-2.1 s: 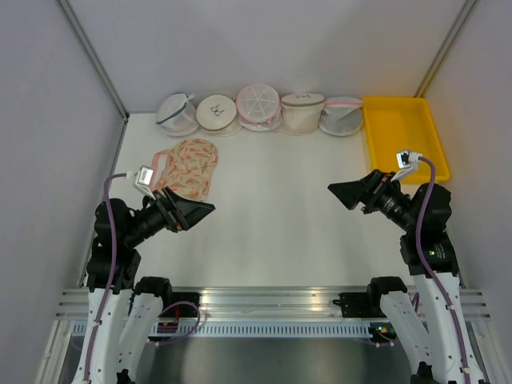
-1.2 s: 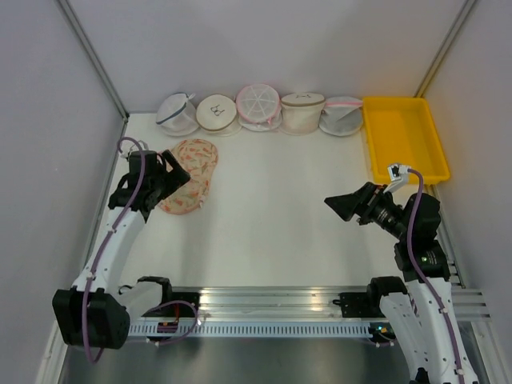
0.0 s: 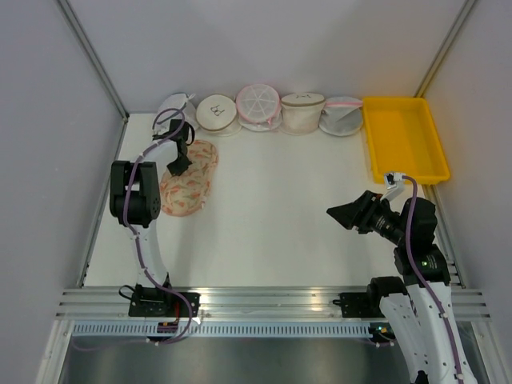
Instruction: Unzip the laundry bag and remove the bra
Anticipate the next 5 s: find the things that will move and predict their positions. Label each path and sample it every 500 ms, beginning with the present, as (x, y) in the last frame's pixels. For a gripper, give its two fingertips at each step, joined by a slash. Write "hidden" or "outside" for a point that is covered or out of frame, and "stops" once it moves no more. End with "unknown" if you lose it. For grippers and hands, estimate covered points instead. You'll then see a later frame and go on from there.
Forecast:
peach floral mesh laundry bag: (188, 178) (221, 193) (270, 216) (279, 224) (278, 226) (276, 225) (271, 225) (264, 223) (255, 220) (249, 219) (250, 219)
robot's left gripper: (178, 175)/(178, 175) (212, 189)/(212, 189) (260, 213)/(260, 213) (264, 221)/(278, 206) (238, 239)/(253, 225) (231, 261)/(245, 247) (231, 263)/(243, 248) (235, 261)/(245, 245) (250, 262)/(255, 243) (256, 274)/(265, 253) (242, 254)/(247, 234)
robot's right gripper: (328, 209)/(338, 211) (329, 209)/(339, 210) (329, 210)/(341, 211) (329, 213)/(341, 215) (324, 229)/(337, 233) (306, 236)/(321, 241) (295, 234)/(296, 234) (284, 226)/(284, 226) (265, 222)/(265, 222) stops

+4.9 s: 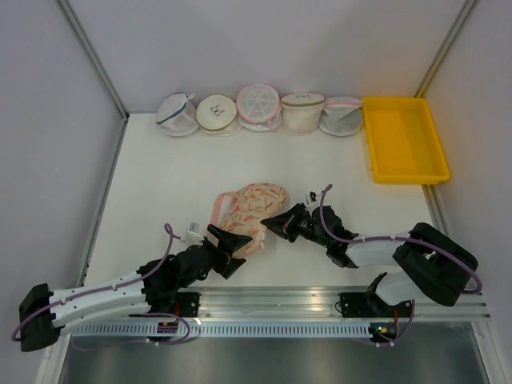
peach floral mesh laundry bag: (249, 218) (253, 219) (252, 221) (254, 223) (257, 225) (261, 227) (269, 227) (275, 230) (266, 229) (266, 230) (274, 233)
robot's left gripper: (244, 257)/(250, 237) (238, 250)/(242, 233) (238, 235)/(238, 235) (239, 241)/(239, 241) (240, 243)/(240, 243) (241, 244)/(241, 244) (248, 241)/(248, 241) (252, 237)/(252, 237) (247, 232)/(247, 232) (247, 233)/(247, 233) (259, 243)/(259, 243)
robot's right gripper: (262, 222)/(262, 222) (262, 226)/(262, 226) (261, 233)/(262, 235) (274, 229)/(283, 230) (267, 258)/(269, 258) (271, 253)/(283, 255) (286, 252)/(294, 259) (288, 240)/(295, 249) (289, 230)/(293, 239) (297, 227)/(298, 237) (291, 234)/(298, 245)

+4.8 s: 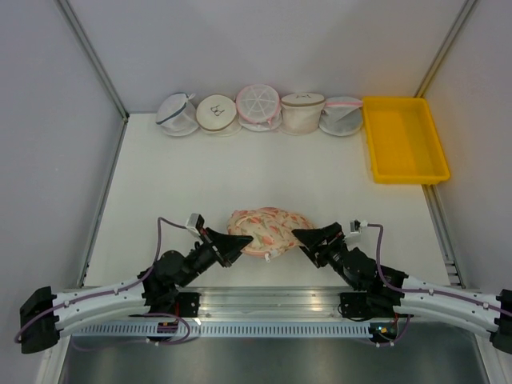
peach floral mesh laundry bag: (269, 231) (285, 238) (295, 216) (300, 216) (294, 231) (278, 236) (274, 236) (274, 236) (274, 236) (272, 233) (258, 225)
robot's left gripper: (253, 237)/(253, 237) (262, 259)/(262, 253) (248, 266)/(256, 257) (244, 261)/(258, 252) (239, 264)/(255, 256) (238, 267)/(256, 259) (252, 270)/(272, 261) (260, 268)/(277, 256) (264, 264)/(277, 254) (272, 256)/(272, 256) (268, 231)/(268, 231)
robot's right gripper: (293, 232)/(299, 243) (295, 231)/(295, 231) (300, 198)/(300, 198) (295, 209)/(295, 209) (266, 226)/(280, 216) (255, 215)/(279, 208) (282, 227)/(301, 226) (298, 245)/(298, 245) (293, 247)/(293, 247) (289, 247)/(289, 247) (280, 246)/(291, 243)

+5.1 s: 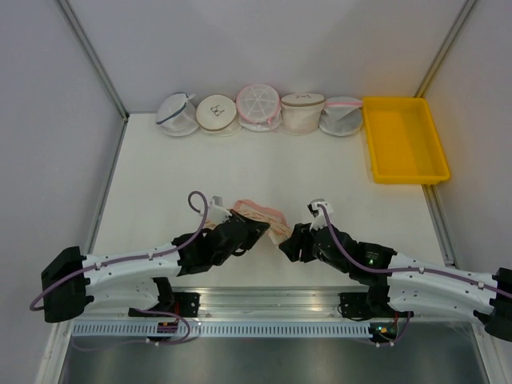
peach floral mesh laundry bag: (254, 223) (258, 218) (260, 217) (262, 217) (263, 217) (261, 220) (262, 223) (261, 229) (259, 235) (263, 241) (254, 240)
robot's left gripper: (267, 224)/(267, 224) (263, 227)/(263, 227) (268, 222)/(268, 222) (271, 224)/(271, 224) (273, 224)/(273, 224) (261, 231)/(261, 231) (260, 238)/(260, 238) (253, 239)/(253, 239) (249, 250)/(249, 250) (242, 261)/(258, 263) (237, 258)/(251, 253)
robot's right gripper: (280, 245)/(292, 242) (285, 243)/(297, 240) (282, 249)/(293, 246) (283, 244)/(293, 242) (289, 241)/(289, 241) (298, 242)/(298, 242) (298, 247)/(298, 247) (297, 252)/(297, 252) (299, 258)/(299, 258) (305, 263)/(305, 263) (297, 267)/(297, 267)

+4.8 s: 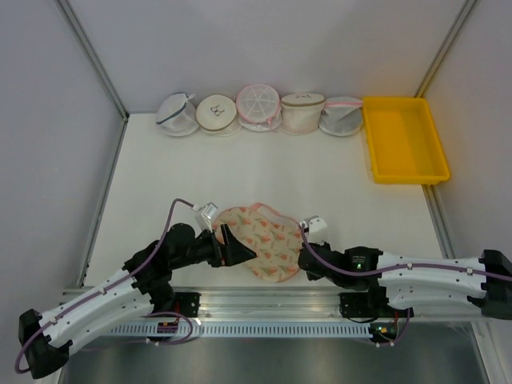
peach floral mesh laundry bag: (262, 242) (236, 238) (222, 225) (218, 217) (219, 218) (221, 222) (233, 224) (231, 227) (234, 231) (236, 238) (231, 244)
robot's left gripper: (240, 254)/(255, 253) (235, 264)/(248, 255) (225, 265)/(235, 252) (218, 277)/(234, 260) (214, 263)/(224, 243) (213, 261)/(222, 239) (220, 243)/(222, 239) (216, 244)/(216, 243) (215, 249)/(215, 248) (214, 261)/(227, 246) (211, 275)/(226, 259)
robot's right gripper: (305, 264)/(305, 264) (263, 280)/(263, 280) (229, 270)/(229, 270) (233, 252)/(233, 252) (235, 250)/(235, 250) (238, 257)/(238, 257) (242, 270)/(242, 270) (254, 267)/(254, 267) (267, 261)/(267, 261) (276, 262)/(276, 262) (270, 262)/(270, 262)

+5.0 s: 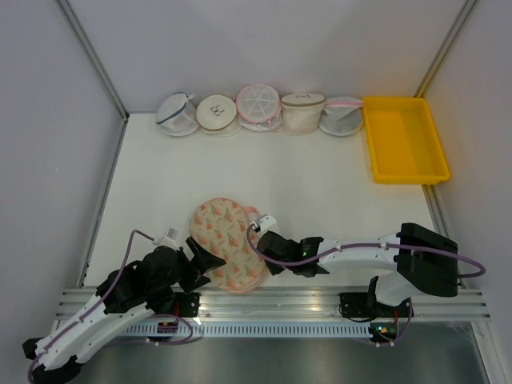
peach floral mesh laundry bag: (230, 244) (268, 221) (288, 209) (284, 222) (279, 232) (277, 234) (275, 236) (267, 237) (260, 238) stops
robot's left gripper: (210, 278)/(224, 261) (206, 285)/(221, 267) (207, 283)/(221, 265) (219, 270)/(231, 252) (228, 265)/(241, 247) (235, 258)/(247, 241) (240, 246)/(240, 246) (232, 251)/(232, 251) (228, 255)/(228, 255) (226, 256)/(226, 256) (220, 257)/(225, 253)
robot's right gripper: (269, 261)/(269, 261) (294, 229)/(294, 229) (312, 237)/(312, 237) (255, 259)/(255, 259) (246, 260)/(246, 260) (247, 265)/(247, 265) (251, 265)/(251, 265) (266, 262)/(266, 262) (285, 258)/(285, 258) (299, 252)/(299, 252) (309, 250)/(309, 250)

